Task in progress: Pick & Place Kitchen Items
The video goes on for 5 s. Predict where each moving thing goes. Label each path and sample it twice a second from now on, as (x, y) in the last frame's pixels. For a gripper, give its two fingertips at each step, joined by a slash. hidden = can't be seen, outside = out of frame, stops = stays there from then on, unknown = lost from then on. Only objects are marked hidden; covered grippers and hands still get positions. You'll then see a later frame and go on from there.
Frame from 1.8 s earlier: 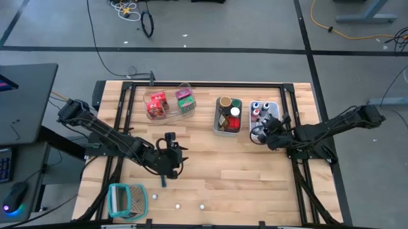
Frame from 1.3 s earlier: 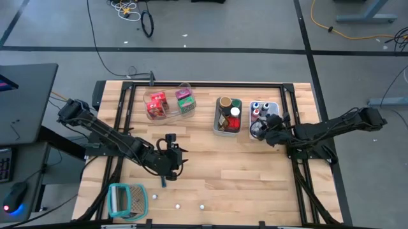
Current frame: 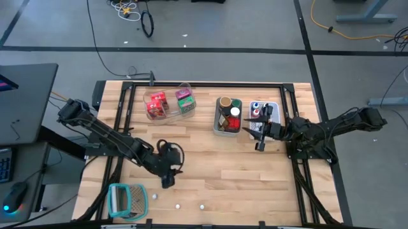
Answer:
blue marker: hidden (163, 180) (163, 180) (163, 180) hidden hidden hidden (226, 132) (229, 127) stops
robot's left gripper: (182, 165)/(183, 173) (163, 167)/(169, 169) (160, 179)/(166, 180) (160, 184)/(166, 185) (160, 184)/(166, 186) (167, 179)/(169, 180) (195, 154)/(196, 156) (224, 133)/(226, 135) (227, 128)/(229, 130) stops
robot's right gripper: (242, 127)/(244, 120) (242, 127)/(244, 119) (242, 126)/(244, 119) (242, 125)/(245, 118) (242, 126)/(245, 118) (242, 126)/(245, 118) (241, 121)/(243, 114) (239, 125)/(239, 117) (234, 130)/(233, 123) (224, 127)/(224, 120) (224, 124)/(224, 120)

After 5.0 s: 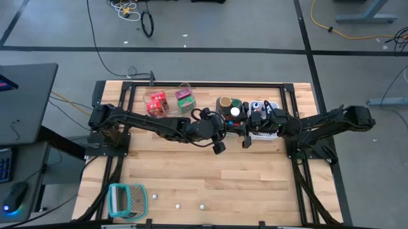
blue marker: (229, 125) hidden hidden hidden hidden (264, 120) stops
robot's left gripper: (227, 127)/(228, 130) (226, 124)/(229, 130) (222, 124)/(226, 132) (222, 124)/(226, 132) (222, 124)/(226, 132) (219, 134)/(222, 142) (208, 167)/(207, 175) (204, 185)/(201, 194) (190, 188)/(189, 196) (185, 191)/(186, 199) (177, 179)/(180, 187)
robot's right gripper: (224, 124)/(224, 120) (224, 122)/(224, 118) (241, 104)/(243, 101) (263, 107)/(266, 106) (266, 105)/(271, 104) (248, 101)/(252, 97) (238, 107)/(241, 102) (230, 112)/(231, 106) (227, 156)/(224, 150) (219, 193)/(215, 186) (203, 218)/(199, 212)

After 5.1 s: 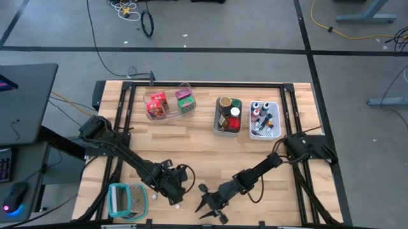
small white-capped bottle: (202, 207) hidden hidden hidden (256, 126) hidden hidden hidden hidden hidden hidden
robot's left gripper: (177, 179)/(180, 187) (178, 179)/(181, 187) (179, 179)/(181, 186) (182, 176)/(184, 184) (187, 175)/(190, 182) (188, 174)/(191, 182) (189, 175)/(192, 183) (189, 174)/(192, 182) (191, 199)/(191, 208) (186, 202)/(187, 211) (180, 199)/(181, 208)
robot's right gripper: (200, 219)/(196, 213) (199, 213)/(196, 206) (199, 209)/(197, 206) (206, 164)/(207, 161) (246, 131)/(249, 129) (257, 122)/(260, 121) (257, 122)/(260, 121) (248, 121)/(252, 119) (231, 134)/(233, 131) stops

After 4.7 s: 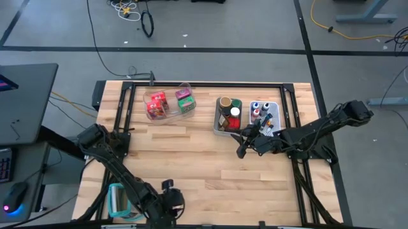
robot's left gripper: (182, 200)/(183, 209) (180, 201)/(181, 209) (180, 204)/(180, 211) (179, 203)/(179, 208) (179, 202)/(179, 206) (194, 180)/(195, 183) (218, 160)/(219, 162) (219, 157)/(220, 160) (224, 156)/(225, 159) stops
robot's right gripper: (231, 134)/(233, 131) (231, 134)/(233, 131) (231, 134)/(233, 131) (231, 134)/(233, 131) (231, 134)/(233, 131) (229, 143)/(230, 139) (224, 162)/(223, 157) (223, 164)/(222, 156) (222, 162)/(221, 154) stops

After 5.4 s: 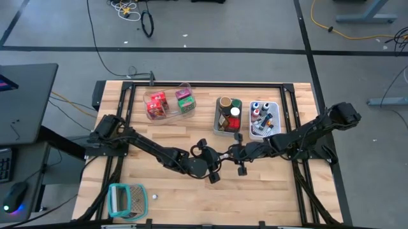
small white-capped bottle: (224, 156) (233, 147) (252, 125) (257, 123) hidden hidden hidden hidden hidden hidden hidden
robot's left gripper: (223, 154)/(225, 158) (222, 153)/(224, 157) (224, 160)/(225, 164) (224, 160)/(225, 164) (224, 160)/(225, 164) (222, 174)/(223, 178) (205, 204)/(205, 207) (175, 195)/(176, 197) (158, 189)/(161, 195) (152, 194)/(156, 201) (153, 196)/(155, 200)
robot's right gripper: (223, 158)/(223, 154) (229, 148)/(230, 145) (248, 125)/(250, 122) (258, 117)/(262, 115) (254, 117)/(260, 113) (229, 139)/(230, 132) (229, 143)/(229, 137) stops

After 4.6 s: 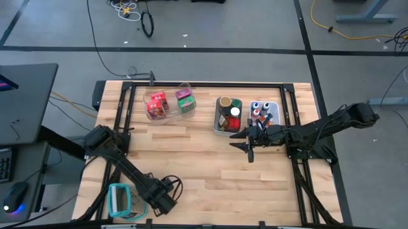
robot's left gripper: (152, 193)/(156, 201) (153, 196)/(154, 199) (170, 190)/(171, 193) (204, 167)/(205, 171) (223, 151)/(225, 155) (224, 149)/(225, 153) (224, 148)/(225, 151) stops
robot's right gripper: (229, 144)/(230, 137) (229, 144)/(230, 137) (229, 143)/(230, 137) (230, 145)/(231, 139) (229, 155)/(228, 146) (227, 159)/(226, 150) (226, 153)/(225, 145) stops

